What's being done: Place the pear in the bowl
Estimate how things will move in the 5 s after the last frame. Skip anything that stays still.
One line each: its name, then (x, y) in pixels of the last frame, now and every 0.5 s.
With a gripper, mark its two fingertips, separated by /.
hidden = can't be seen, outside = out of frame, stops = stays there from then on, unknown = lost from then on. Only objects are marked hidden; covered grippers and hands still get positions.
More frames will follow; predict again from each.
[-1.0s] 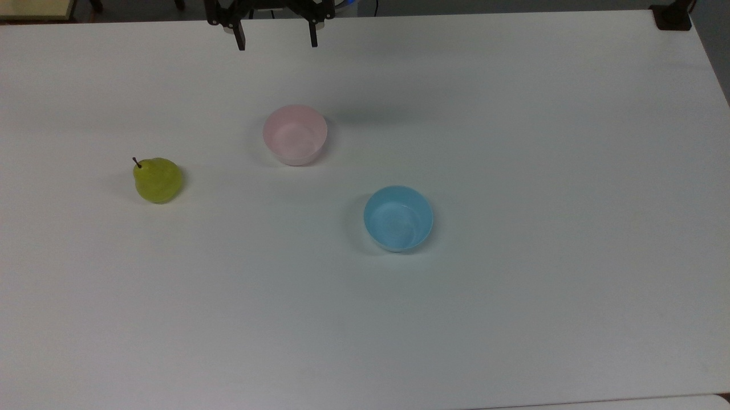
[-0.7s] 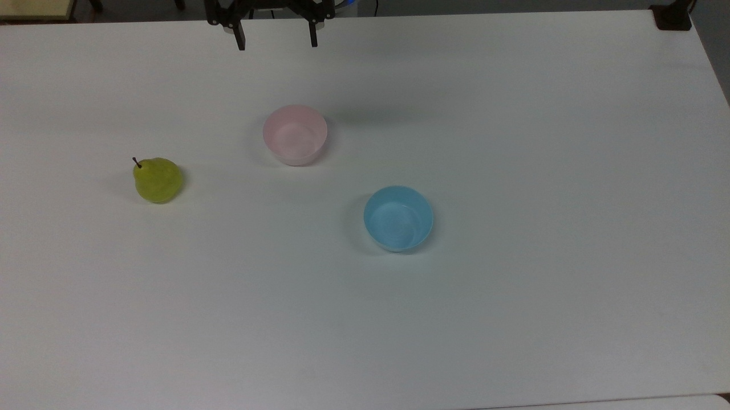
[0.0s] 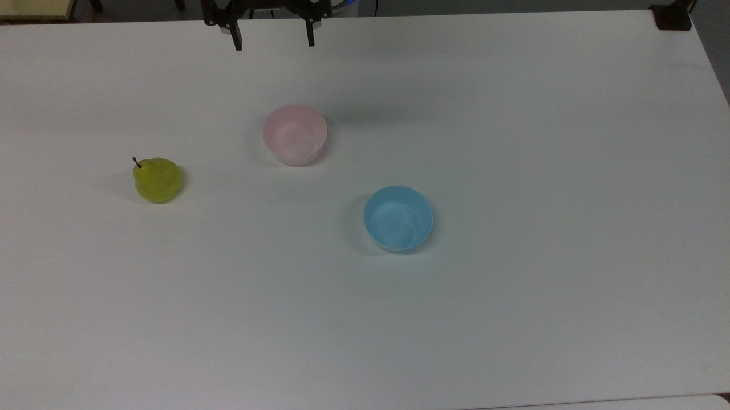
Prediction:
green pear: (159, 180) (159, 180) (159, 180) (159, 180) (159, 180) (158, 177) (167, 138) (228, 95) (286, 85) (305, 108) (301, 131)
black robot gripper: (238, 50)/(311, 46) (188, 69)/(257, 50) (119, 113)/(186, 101) (120, 165)/(181, 155) (129, 182)/(184, 173) (136, 184)/(178, 177) (143, 146)/(188, 138) (202, 101)/(250, 97) (263, 91)/(308, 86) (286, 112)/(325, 108) (283, 137)/(320, 132)

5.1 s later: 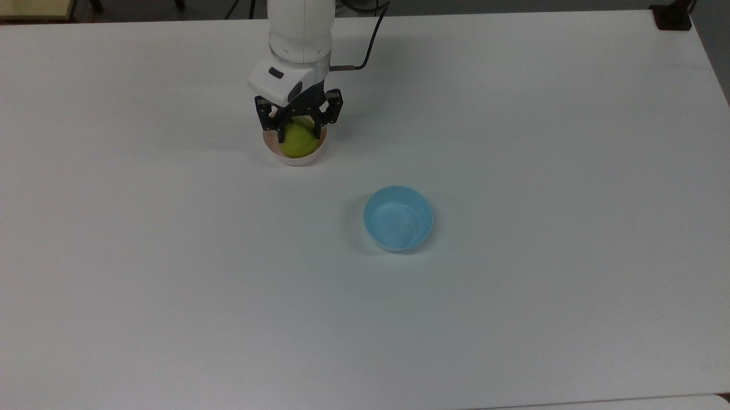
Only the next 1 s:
black robot gripper: (281, 142)/(317, 138) (259, 138)/(308, 136) (235, 106)/(297, 107)

